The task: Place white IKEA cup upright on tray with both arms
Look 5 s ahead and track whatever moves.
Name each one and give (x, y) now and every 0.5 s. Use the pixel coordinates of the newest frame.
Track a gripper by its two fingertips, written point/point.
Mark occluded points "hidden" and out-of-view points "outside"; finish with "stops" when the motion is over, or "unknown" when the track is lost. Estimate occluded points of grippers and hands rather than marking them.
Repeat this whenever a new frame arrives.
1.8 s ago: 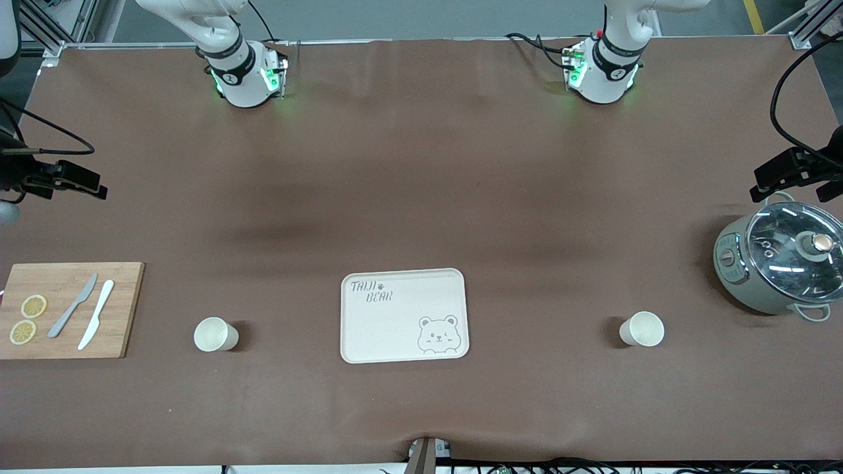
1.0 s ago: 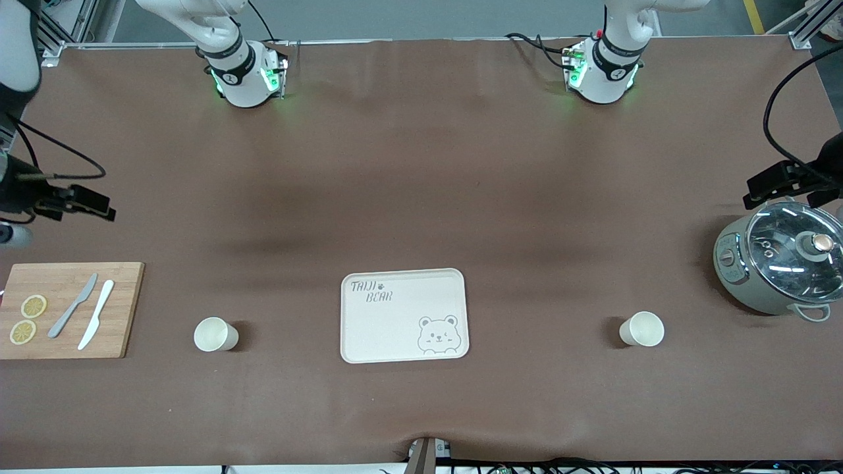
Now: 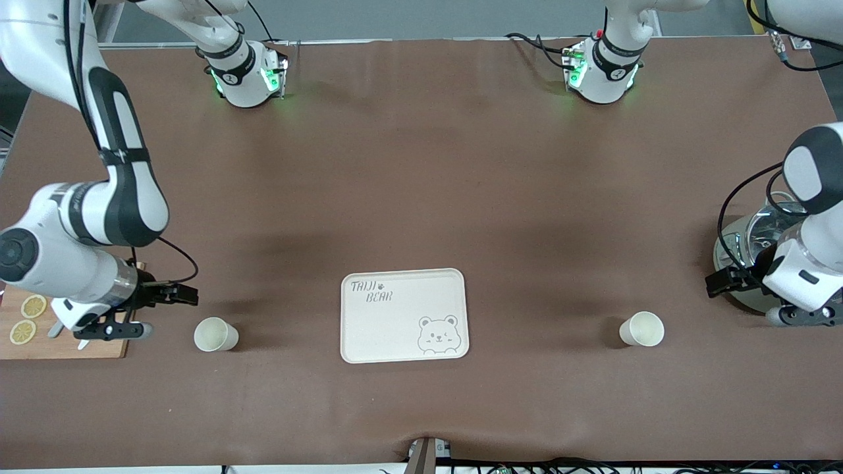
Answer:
white cup: (216, 334) (216, 334) (216, 334) (216, 334) (216, 334) (216, 334) (216, 334) (216, 334) (218, 335) (229, 332) (258, 330)
white cup: (641, 329) (641, 329) (641, 329) (641, 329) (641, 329) (641, 329) (641, 331) (645, 337) (635, 340) (613, 341) (591, 339)
robot's left gripper: (712, 294)/(761, 291) (692, 323)/(738, 321) (667, 336)/(710, 334) (651, 336)/(693, 335) (642, 332)/(681, 331) (645, 333)/(671, 332) (655, 334)/(656, 334) (659, 340)/(660, 340) (651, 342)/(653, 341) (625, 340)/(627, 340) (605, 338)/(607, 338)
robot's right gripper: (156, 303)/(195, 302) (176, 316)/(212, 315) (172, 327)/(209, 325) (175, 337)/(212, 333) (181, 339)/(217, 336) (183, 339)/(219, 336) (198, 339)/(212, 338) (205, 340)/(207, 340) (206, 340)/(208, 340) (218, 335)/(220, 335) (247, 329)/(248, 329)

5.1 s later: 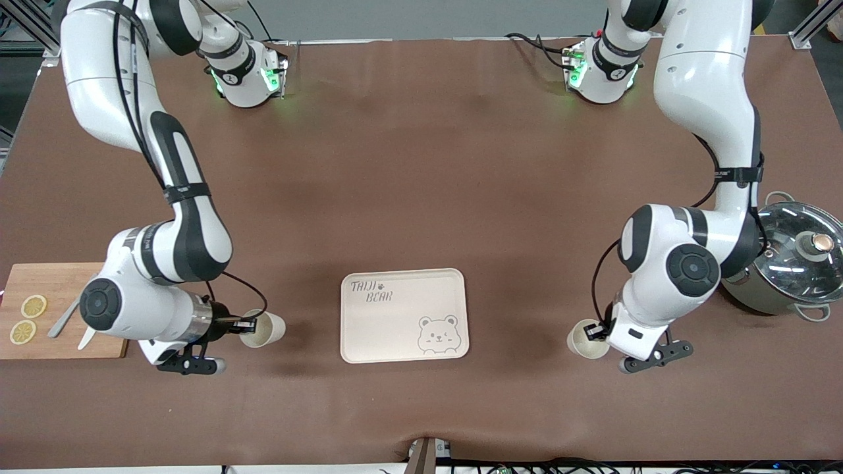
white cup: (262, 329) (297, 322) (329, 318) (352, 319) (360, 321) (365, 323) stops
white cup: (587, 338) (560, 334) (532, 326) (494, 313) (461, 305) (445, 302) (440, 300) stops
robot's left gripper: (601, 337)/(602, 337) (576, 333)/(577, 332) (542, 323)/(543, 322) (505, 308)/(507, 307) (472, 301)/(474, 300) (456, 299)/(457, 299) (447, 297)/(450, 296) (436, 308)/(463, 296) (452, 320)/(487, 304) (497, 320)/(535, 303) (544, 306)/(585, 291)
robot's right gripper: (251, 328)/(253, 328) (285, 320)/(287, 320) (324, 314)/(325, 314) (344, 319)/(346, 319) (353, 321)/(355, 321) (355, 322)/(357, 322) (356, 323)/(357, 323) (346, 322)/(364, 326) (335, 322)/(368, 330) (329, 309)/(364, 317) (295, 262)/(336, 270)

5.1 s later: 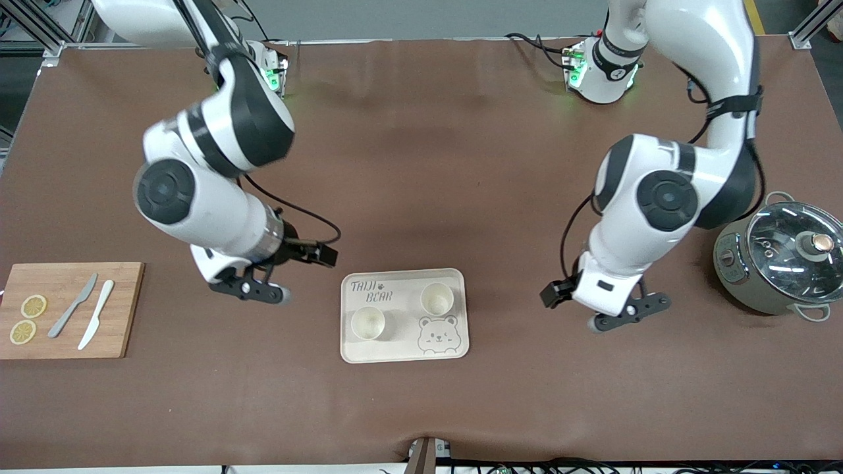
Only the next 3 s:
robot's left gripper: (552, 304)/(593, 289) (608, 283)/(652, 273) (665, 269)/(713, 264) (705, 240)/(761, 240) (733, 213)/(792, 212) (751, 203)/(812, 202) (751, 202)/(811, 202)
robot's right gripper: (288, 254)/(331, 261) (228, 197)/(275, 202) (139, 174)/(187, 176) (84, 184)/(134, 188) (66, 189)/(116, 191) stops

